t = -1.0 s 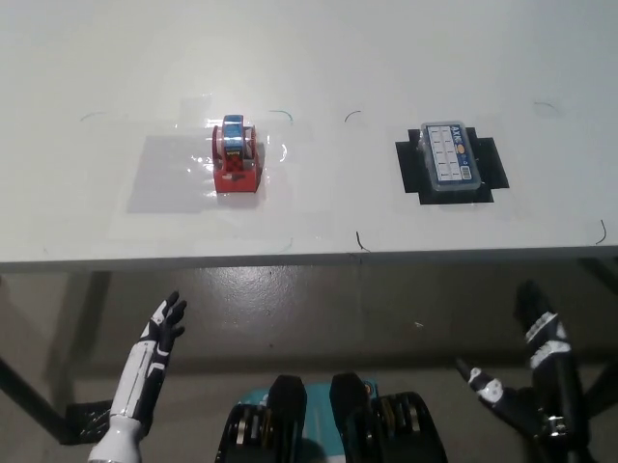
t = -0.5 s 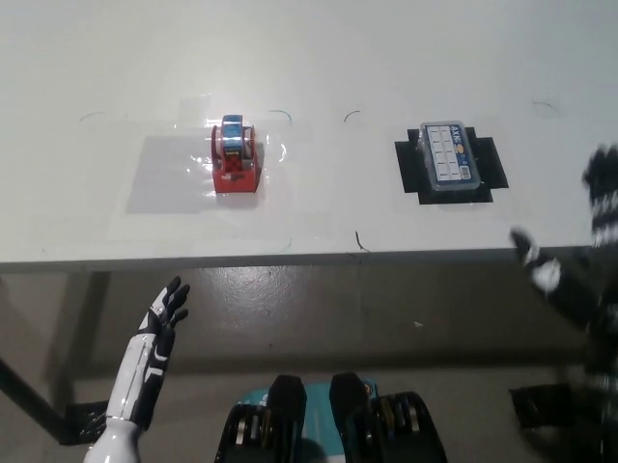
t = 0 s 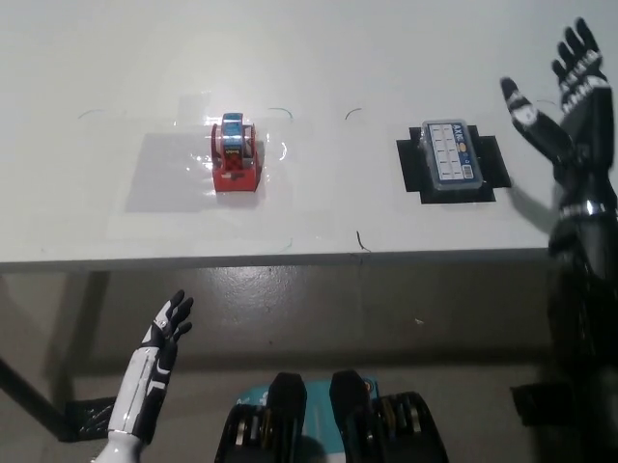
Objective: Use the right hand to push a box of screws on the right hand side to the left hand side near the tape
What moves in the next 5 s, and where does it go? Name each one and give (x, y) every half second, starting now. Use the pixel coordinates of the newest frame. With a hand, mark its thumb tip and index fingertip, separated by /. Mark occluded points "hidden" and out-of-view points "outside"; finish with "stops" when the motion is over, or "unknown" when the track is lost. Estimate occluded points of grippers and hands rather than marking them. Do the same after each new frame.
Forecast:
clear plastic screw box: (450, 157) (454, 156) (452, 155) (452, 157) (451, 160) (449, 161) (448, 161) (443, 161) (412, 164) (352, 171) (305, 180)
left hand: (190, 326)/(182, 291) (191, 341)/(182, 306) (191, 343)/(179, 306) (190, 341)/(175, 303) (185, 341)/(168, 302) (181, 352)/(162, 310) (170, 357)/(149, 316) (162, 361)/(140, 319) stops
right hand: (506, 81)/(580, 21) (465, 62)/(526, 16) (432, 104)/(490, 64) (425, 130)/(484, 87) (421, 133)/(481, 91) (418, 135)/(478, 90) (418, 145)/(483, 100) (416, 156)/(482, 116) (385, 158)/(446, 120) (322, 156)/(383, 125) (275, 161)/(334, 132)

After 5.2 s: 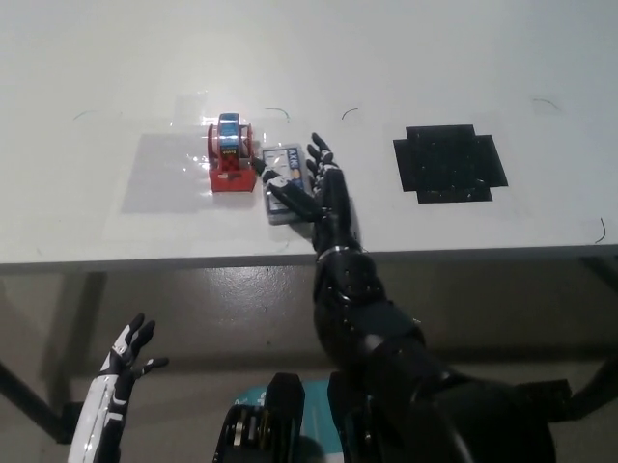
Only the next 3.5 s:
clear plastic screw box: (287, 183) (266, 187) stops
red tape dispenser: (231, 155) (218, 155) stops
left hand: (167, 361)/(142, 314) (171, 360)/(144, 313) (173, 355)/(147, 305) (171, 348)/(148, 303) (160, 326)/(147, 291) (137, 299)/(121, 266) (141, 298)/(122, 264) (149, 307)/(133, 272)
right hand: (256, 163)/(315, 135) (246, 145)/(308, 142) (296, 124)/(366, 109) (404, 155)/(480, 119) (500, 259)/(575, 189) (424, 370)/(472, 280) (405, 385)/(446, 295) (434, 365)/(481, 282)

